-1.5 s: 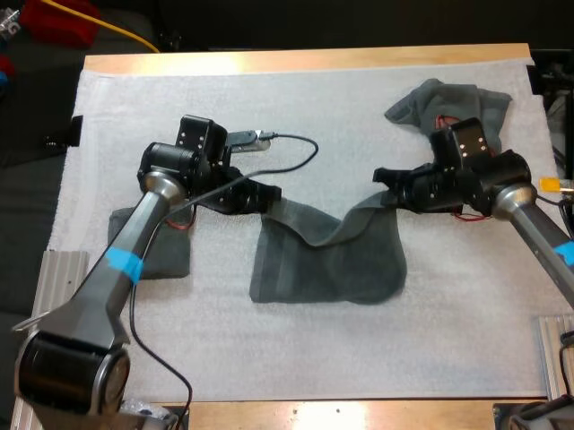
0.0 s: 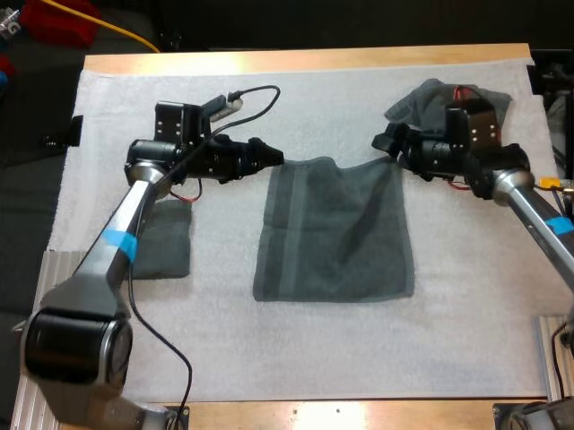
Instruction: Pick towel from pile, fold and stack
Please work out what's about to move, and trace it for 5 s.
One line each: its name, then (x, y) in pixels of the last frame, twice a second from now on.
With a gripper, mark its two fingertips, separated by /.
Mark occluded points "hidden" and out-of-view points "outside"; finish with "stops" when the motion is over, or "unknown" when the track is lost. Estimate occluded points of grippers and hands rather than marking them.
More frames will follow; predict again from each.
robot's left gripper: (264, 161)/(287, 146) (235, 180)/(266, 172) (206, 214)/(241, 214) (178, 259)/(217, 265) (164, 291)/(204, 300) (176, 299)/(215, 303) (185, 294)/(222, 298) (188, 289)/(225, 291) (194, 290)/(229, 293) (195, 290)/(230, 293) (196, 277)/(231, 281)
robot's right gripper: (382, 142)/(410, 149) (402, 169)/(435, 167) (430, 204)/(467, 197) (451, 238)/(490, 226) (468, 265)/(508, 252) (464, 263)/(505, 250) (439, 285)/(474, 280) (420, 281)/(449, 285) (409, 276)/(436, 284) (396, 278)/(420, 287) (408, 282)/(409, 282)

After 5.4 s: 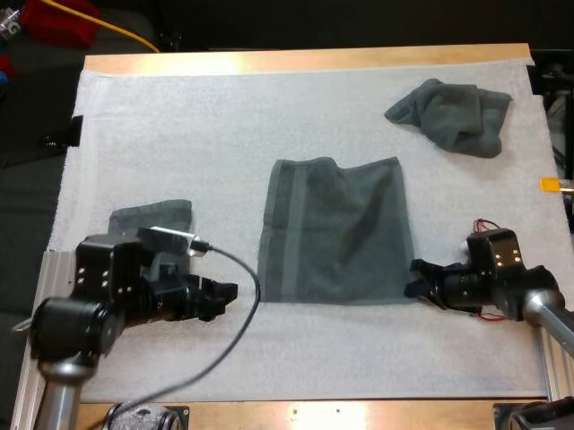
dark gray towel: (337, 234) (341, 237) (345, 240) (348, 242) (348, 242) (348, 242) (348, 242) (348, 242) (349, 249) (350, 270) (349, 276)
robot's left gripper: (204, 280)/(237, 281) (229, 297)/(257, 291) (240, 293)/(266, 284) (266, 294)/(293, 283) (273, 299)/(298, 285) (282, 303)/(307, 288) (287, 306)/(310, 294) (292, 297)/(293, 297) (286, 300)/(287, 299) (284, 337)/(285, 337) (285, 316)/(287, 316)
robot's right gripper: (415, 290)/(416, 290) (432, 305)/(432, 305) (432, 307)/(433, 307) (432, 307)/(433, 307) (432, 307)/(433, 307) (432, 307)/(433, 307) (432, 307)/(433, 307) (432, 307)/(433, 307) (432, 309)/(433, 309) (440, 324)/(441, 324) (431, 302)/(431, 302)

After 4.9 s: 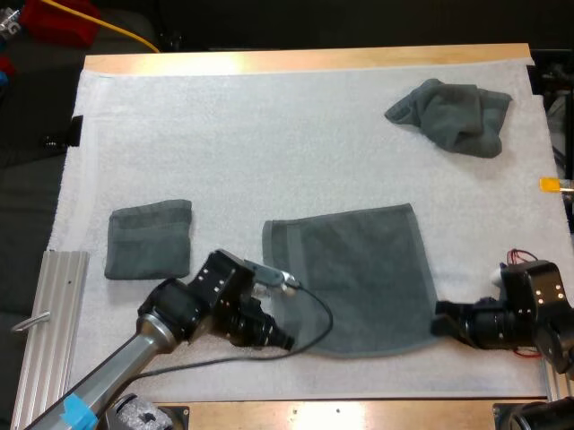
dark gray towel: (351, 282) (344, 254) stops
robot's left gripper: (286, 331)/(287, 331) (279, 272)/(280, 272) (290, 254)/(290, 253) (285, 250)/(286, 250) (284, 241)/(296, 231) (286, 238)/(304, 224) (272, 234)/(292, 224) (249, 261)/(274, 254) (232, 284)/(259, 280) (235, 270)/(261, 270) (240, 265)/(263, 264)
robot's right gripper: (437, 322)/(438, 322) (417, 260)/(417, 260) (409, 234)/(409, 234) (414, 232)/(415, 232) (411, 217)/(419, 227) (405, 195)/(423, 209) (412, 210)/(434, 221) (416, 224)/(445, 225) (421, 223)/(462, 215) (430, 226)/(473, 216) (439, 213)/(480, 210)

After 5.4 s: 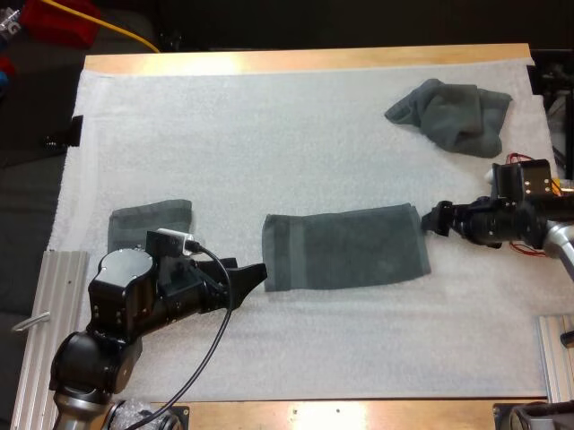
dark gray towel: (345, 250) (345, 250) (345, 250) (345, 250) (345, 250) (344, 249) (361, 251) (399, 255) (411, 258) (398, 261) (386, 262)
robot's left gripper: (240, 265)/(263, 264) (241, 266)/(264, 265) (241, 266)/(264, 266) (241, 266)/(264, 266) (243, 268)/(265, 267) (243, 268)/(265, 267) (245, 269)/(267, 269) (242, 275)/(265, 273) (232, 294)/(258, 287) stops
robot's right gripper: (430, 227)/(467, 224) (426, 239)/(463, 237) (426, 241)/(462, 237) (409, 246)/(443, 241) (392, 252)/(424, 252) (385, 254)/(411, 257) (419, 247)/(421, 247) (482, 253)/(483, 253) (477, 252)/(478, 251) (418, 267)/(419, 267) (384, 276)/(385, 276)

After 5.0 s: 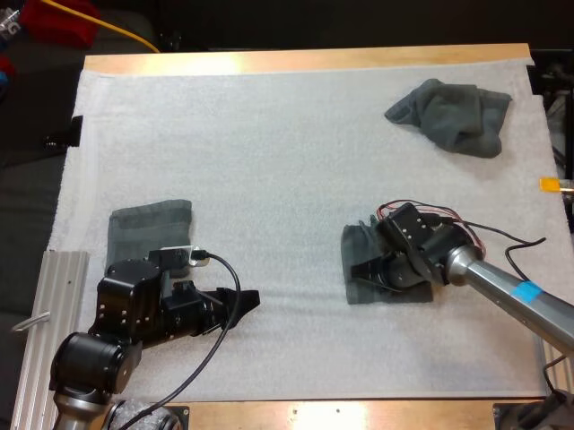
robot's left gripper: (231, 297)/(257, 290) (231, 297)/(257, 290) (233, 298)/(259, 291) (237, 300)/(262, 295) (239, 301)/(265, 299) (239, 297)/(266, 297) (246, 285)/(273, 282) (302, 279)/(331, 276) (319, 265)/(346, 253) (332, 258)/(359, 244) (367, 282)/(398, 265)
robot's right gripper: (384, 276)/(385, 276) (345, 284)/(373, 276) (319, 297)/(345, 285) (340, 289)/(370, 273) (359, 284)/(391, 264) (381, 296)/(420, 269) (395, 292)/(437, 265) stops

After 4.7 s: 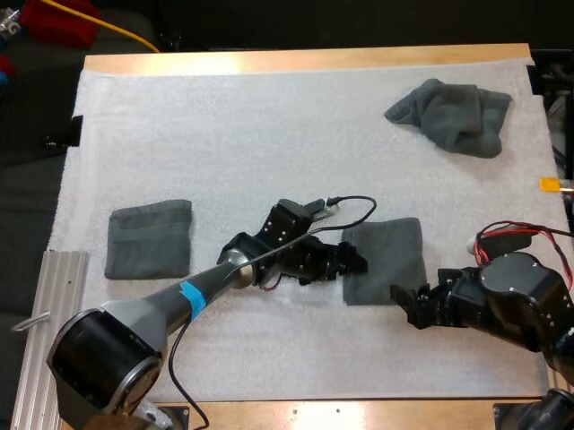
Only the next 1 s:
dark gray towel: (383, 262) (390, 259) (369, 247)
robot's left gripper: (348, 277)/(377, 262) (375, 280)/(404, 263) (386, 262)/(388, 262)

